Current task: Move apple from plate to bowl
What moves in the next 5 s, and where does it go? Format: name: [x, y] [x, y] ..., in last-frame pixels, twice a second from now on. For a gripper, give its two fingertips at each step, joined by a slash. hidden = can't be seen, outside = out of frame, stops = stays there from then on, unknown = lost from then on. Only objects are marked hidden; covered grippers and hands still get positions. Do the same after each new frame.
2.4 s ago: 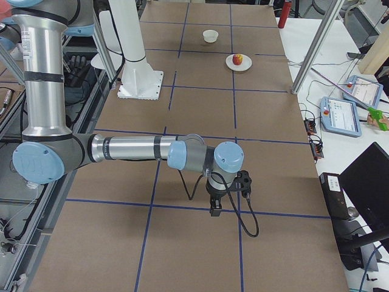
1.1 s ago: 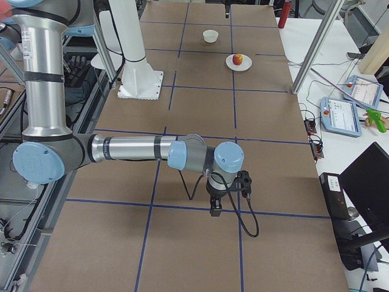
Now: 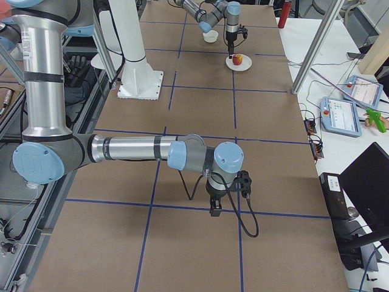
red and yellow apple: [238, 59] [238, 59] [238, 59] [238, 59] [237, 56] [236, 49] [235, 43] [228, 33] [220, 25] [217, 27] [215, 29]
right gripper: [230, 59]/[230, 55] [237, 60]/[237, 56] [240, 61]/[240, 56] [240, 62]/[240, 57] [240, 60]/[239, 55] [238, 53]/[238, 48] [237, 47]/[237, 42] [229, 36]/[229, 31] [219, 29]/[219, 24] [216, 31]/[216, 26] [214, 33]/[214, 28]

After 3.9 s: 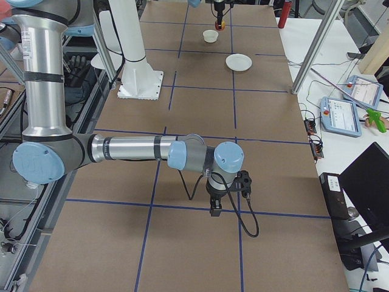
red and yellow apple: [220, 25] [218, 27] [215, 29] [213, 31] [211, 32] stops
right gripper: [219, 29]/[219, 24] [217, 31]/[217, 26] [214, 33]/[214, 28] [211, 35]/[211, 30] [210, 35]/[210, 31] [210, 35]/[210, 31] [210, 36]/[210, 31] [210, 36]/[210, 32] outside outside outside

